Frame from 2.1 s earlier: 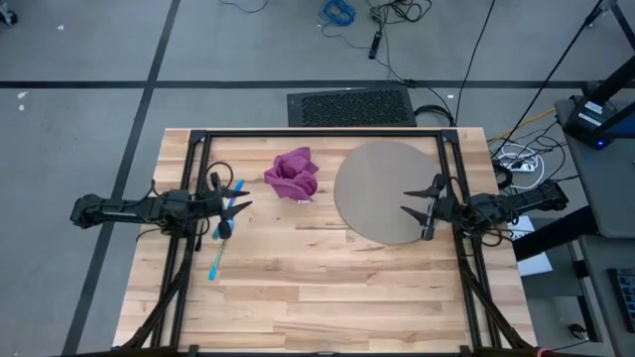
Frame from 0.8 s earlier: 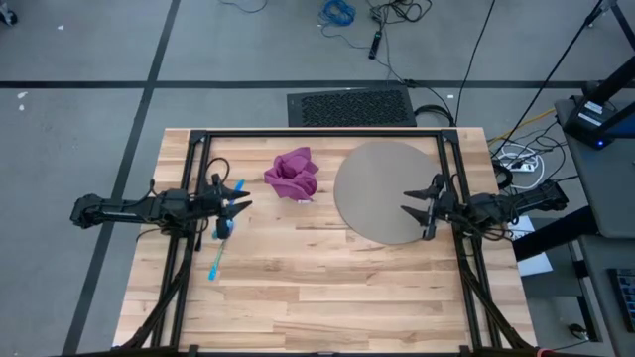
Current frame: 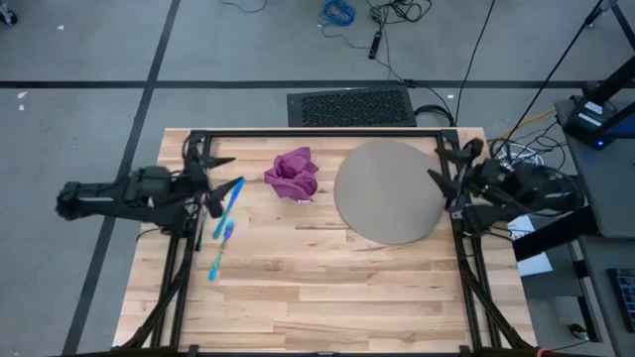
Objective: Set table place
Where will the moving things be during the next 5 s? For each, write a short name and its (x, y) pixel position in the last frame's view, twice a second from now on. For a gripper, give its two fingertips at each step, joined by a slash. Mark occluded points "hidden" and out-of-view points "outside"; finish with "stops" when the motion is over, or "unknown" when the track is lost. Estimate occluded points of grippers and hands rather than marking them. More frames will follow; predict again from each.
robot's left gripper: (242, 160)/(249, 177) (268, 149)/(272, 167) (278, 178)/(277, 195) (287, 175)/(287, 191) (287, 180)/(287, 187) (286, 180)/(286, 180) (288, 178)/(288, 178) (288, 179)/(288, 179) (288, 175)/(289, 185) (288, 174)/(289, 186) (289, 168)/(291, 181)
robot's right gripper: (424, 170)/(431, 151) (380, 160)/(387, 141) (374, 177)/(378, 159) (369, 186)/(373, 168) (366, 187)/(370, 169) (365, 187)/(369, 169) (368, 197)/(372, 180) (387, 222)/(388, 206) (391, 242)/(390, 225) (399, 252)/(397, 235) (404, 244)/(403, 231)

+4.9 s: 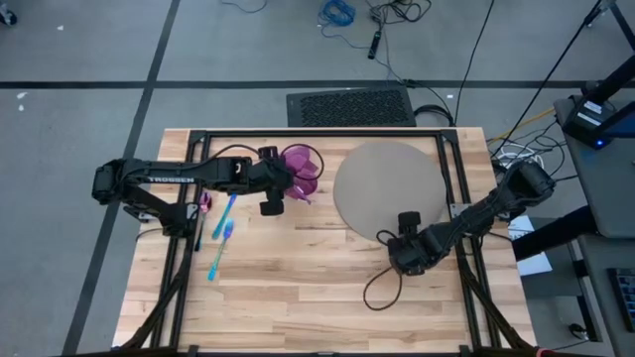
purple cloth napkin: (295, 175) (295, 176) (295, 177) (295, 177) (297, 177) (297, 178) (296, 176) (291, 168) (286, 162) (289, 200) (291, 255)
robot's left gripper: (288, 171)/(289, 183) (296, 165)/(297, 179) (287, 169)/(288, 182) (278, 177)/(277, 190) (284, 172)/(283, 184) (287, 176)/(286, 181) (286, 177)/(286, 177) (289, 153)/(289, 153) (281, 128)/(281, 128) (286, 194)/(286, 194) (282, 224)/(282, 224)
robot's right gripper: (404, 246)/(403, 233) (406, 232)/(406, 223) (400, 238)/(400, 228) (382, 245)/(383, 230) (377, 247)/(377, 232) (376, 247)/(376, 231) (375, 247)/(376, 231) (370, 244)/(371, 229) (362, 241)/(363, 226) (339, 234)/(343, 218) (327, 259)/(325, 240)

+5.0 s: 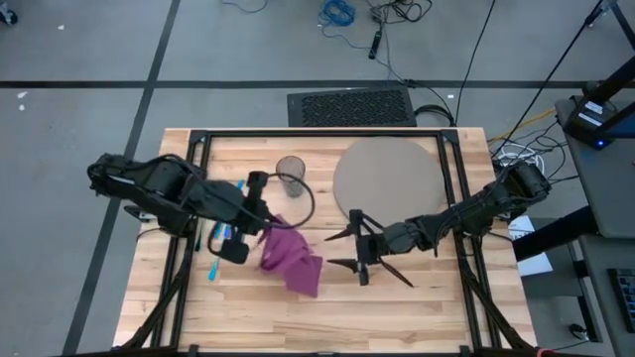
purple cloth napkin: (291, 255) (299, 253) (299, 254) (299, 255) (299, 255) (299, 254) (304, 251) (314, 240) (317, 238) stops
robot's left gripper: (282, 224)/(282, 224) (296, 223)/(296, 223) (293, 225)/(293, 225) (293, 222)/(293, 222) (293, 222)/(293, 222) (294, 223)/(294, 223) (287, 219)/(287, 219) (276, 203)/(276, 203) (266, 194)/(267, 201) (305, 199)/(308, 216) (332, 203)/(338, 217)
robot's right gripper: (327, 259)/(325, 240) (321, 248)/(321, 230) (318, 244)/(317, 232) (320, 254)/(319, 240) (319, 250)/(318, 235) (318, 235)/(318, 235) (342, 226)/(342, 226) (368, 214)/(368, 214) (371, 218)/(371, 218) (364, 210)/(364, 210) (356, 202)/(356, 202)

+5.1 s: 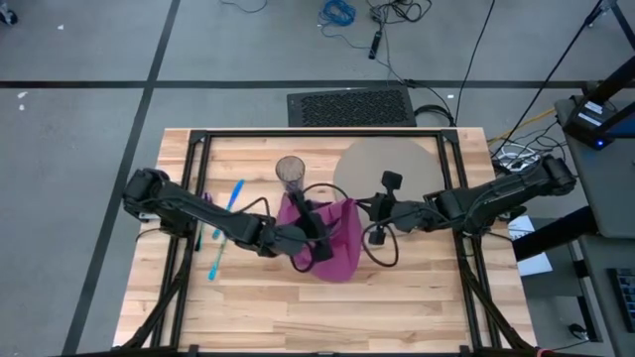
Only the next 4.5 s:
robot's left gripper: (334, 202)/(340, 216) (340, 197)/(347, 210) (333, 189)/(341, 201) (318, 186)/(326, 197) (302, 188)/(309, 198) (288, 193)/(294, 200) (274, 197)/(280, 203) (267, 203)/(274, 210) (259, 209)/(265, 216) (263, 214)/(263, 214)
robot's right gripper: (355, 201)/(355, 201) (353, 201)/(353, 201) (350, 206)/(350, 206) (359, 209)/(359, 209) (368, 203)/(368, 203) (372, 199)/(372, 199) (376, 194)/(376, 194) stops

